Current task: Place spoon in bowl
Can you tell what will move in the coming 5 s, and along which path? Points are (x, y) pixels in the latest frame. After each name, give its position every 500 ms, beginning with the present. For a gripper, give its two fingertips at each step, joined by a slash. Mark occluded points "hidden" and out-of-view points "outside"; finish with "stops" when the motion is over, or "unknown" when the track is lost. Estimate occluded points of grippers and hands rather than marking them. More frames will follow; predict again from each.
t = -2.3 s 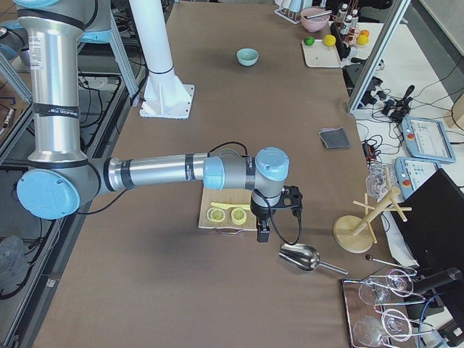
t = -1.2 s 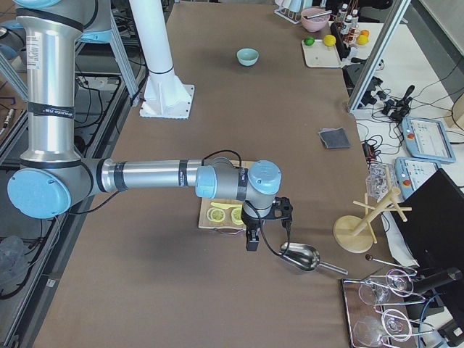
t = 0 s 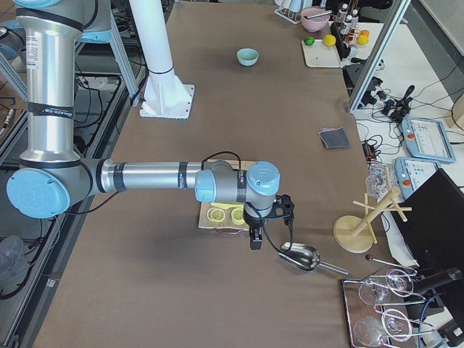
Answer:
mint green bowl: (247, 57) (247, 57) (247, 57) (247, 57) (247, 57) (249, 60) (252, 65) (253, 72) (248, 86) (244, 94) (241, 98)
robot's left gripper: outside outside/(262, 1) (263, 18)/(261, 24) (259, 37)/(257, 44) (255, 46)/(253, 53) (252, 51)/(250, 55) (253, 54)/(252, 55) (253, 65)/(253, 66) (246, 80)/(246, 80) (241, 91)/(241, 92) (237, 95)/(237, 95)
robot's right gripper: (251, 221)/(253, 245) (248, 211)/(250, 236) (250, 193)/(254, 217) (248, 177)/(253, 198) (244, 172)/(250, 192) (245, 166)/(250, 186) (246, 161)/(250, 180) (246, 154)/(249, 172) (243, 157)/(243, 173) (240, 164)/(239, 178) (239, 169)/(237, 182)

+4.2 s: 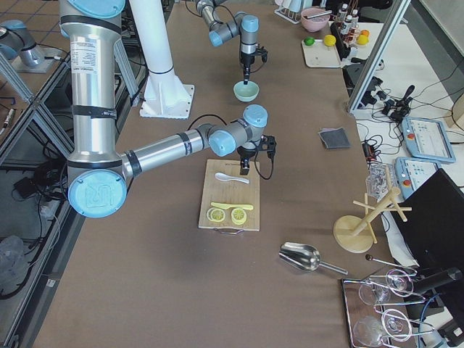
white plastic spoon: (231, 178) (231, 178) (231, 178) (231, 178) (231, 178) (235, 168) (238, 147) (240, 125) (242, 103) stops
mint green bowl: (246, 91) (243, 96) (239, 100) (237, 103) stops
robot's left gripper: (244, 86)/(244, 86) (239, 93)/(239, 93) (237, 95)/(237, 96) (237, 96)/(237, 96) (238, 93)/(238, 95) (243, 76)/(242, 83) (248, 57)/(245, 64) (253, 47)/(249, 54) (254, 46)/(250, 53) (255, 44)/(252, 52) (262, 32)/(259, 40)
robot's right gripper: (242, 159)/(241, 174) (239, 166)/(238, 179) (240, 171)/(238, 183) (239, 173)/(237, 184) (238, 177)/(237, 182) (242, 169)/(241, 172) (252, 129)/(252, 132) (253, 106)/(253, 109) (249, 99)/(249, 102) (254, 97)/(252, 104) (268, 117)/(268, 132)

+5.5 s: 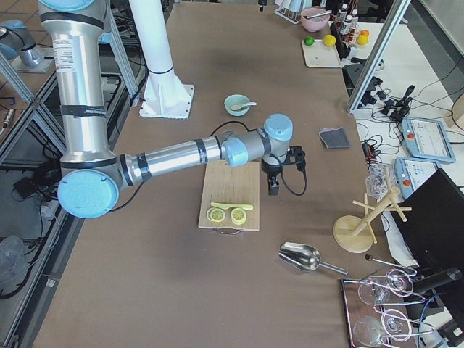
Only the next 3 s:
robot's left gripper: (264, 5)/(261, 11) outside/(256, 2) outside/(253, 2) outside/(257, 1) stops
robot's right gripper: (267, 174)/(271, 194) (255, 216)/(260, 240) (255, 228)/(259, 253) (267, 219)/(270, 244) (267, 218)/(271, 243) (266, 218)/(269, 243) (261, 219)/(264, 244)

